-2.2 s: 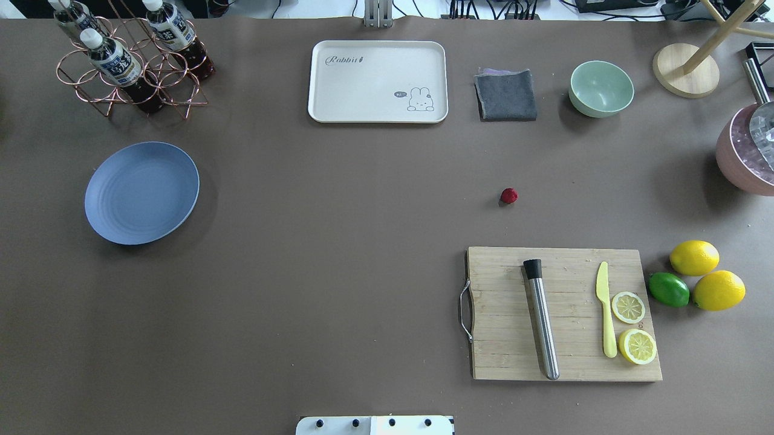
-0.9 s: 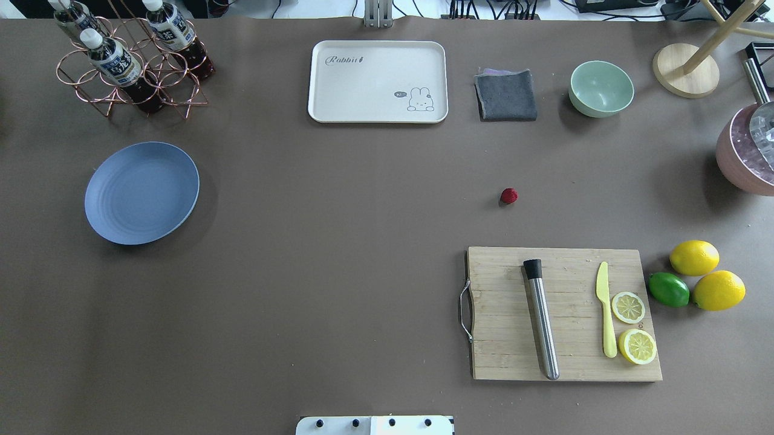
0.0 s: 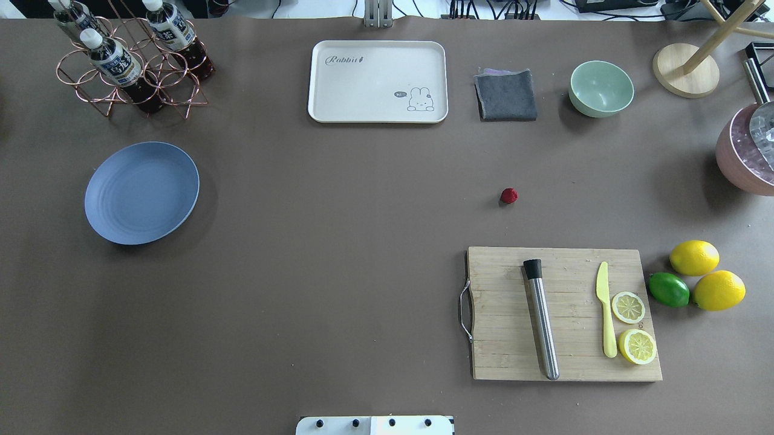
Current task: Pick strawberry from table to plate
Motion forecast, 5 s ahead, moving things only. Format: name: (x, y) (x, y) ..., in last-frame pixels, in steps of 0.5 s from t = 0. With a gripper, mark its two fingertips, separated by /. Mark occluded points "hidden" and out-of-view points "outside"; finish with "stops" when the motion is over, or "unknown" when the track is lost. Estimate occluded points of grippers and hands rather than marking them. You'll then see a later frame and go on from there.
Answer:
blue plate: (141, 193) (141, 193) (141, 193) (141, 193) (141, 193) (143, 193) (154, 194) (209, 187) (265, 179) (319, 191) (373, 205)
robot's left gripper: outside outside outside/(12, 99) (36, 126)/(74, 126) (66, 157)/(100, 158) (87, 179)/(115, 180) (106, 189)/(119, 190) (134, 178)/(136, 178) (209, 178)/(211, 177) (302, 199)/(304, 199) (336, 215)/(338, 214)
robot's right gripper: outside outside (644, 135)/(684, 135) (537, 177)/(577, 180) (525, 177)/(566, 180) (527, 166)/(568, 170) stops

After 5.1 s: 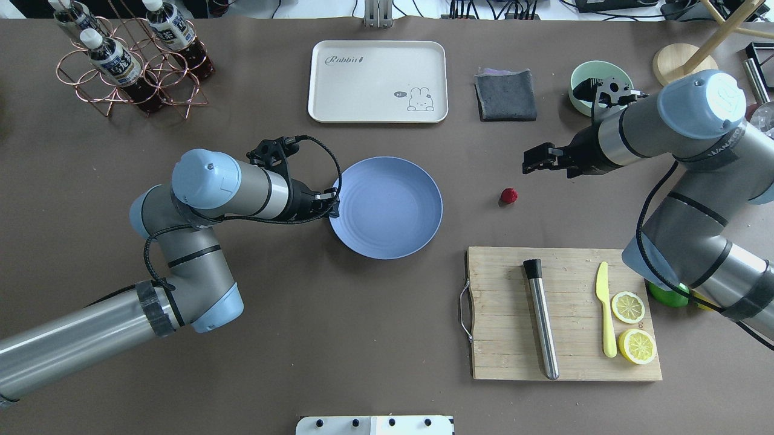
red strawberry: (509, 196) (509, 196) (509, 196) (509, 196) (509, 196) (509, 195) (503, 192) (471, 186) (421, 197) hidden hidden
robot's left gripper: (334, 214)/(337, 213) (306, 200)/(332, 192) (275, 188)/(311, 176) (135, 135)/(170, 126) outside/(18, 111) outside outside outside outside outside outside
robot's right gripper: (525, 169)/(566, 173) (516, 185)/(557, 189) (506, 189)/(545, 192) (503, 190)/(540, 192) (497, 193)/(532, 195) (497, 198)/(526, 200) (491, 193)/(506, 195) (449, 184)/(464, 186) (407, 199)/(422, 201) (389, 214)/(405, 216) (376, 213)/(392, 216)

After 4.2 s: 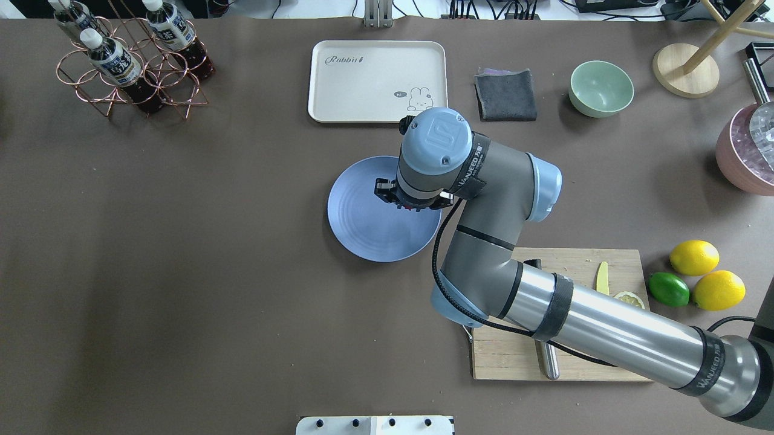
red strawberry: (404, 201) hidden hidden (386, 214) stops
robot's right gripper: (399, 206)/(415, 208) (382, 214)/(398, 217) (374, 213)/(393, 216) (364, 200)/(403, 205) (404, 142)/(450, 146) (570, 68)/(620, 65) (765, 78)/outside outside outside outside outside

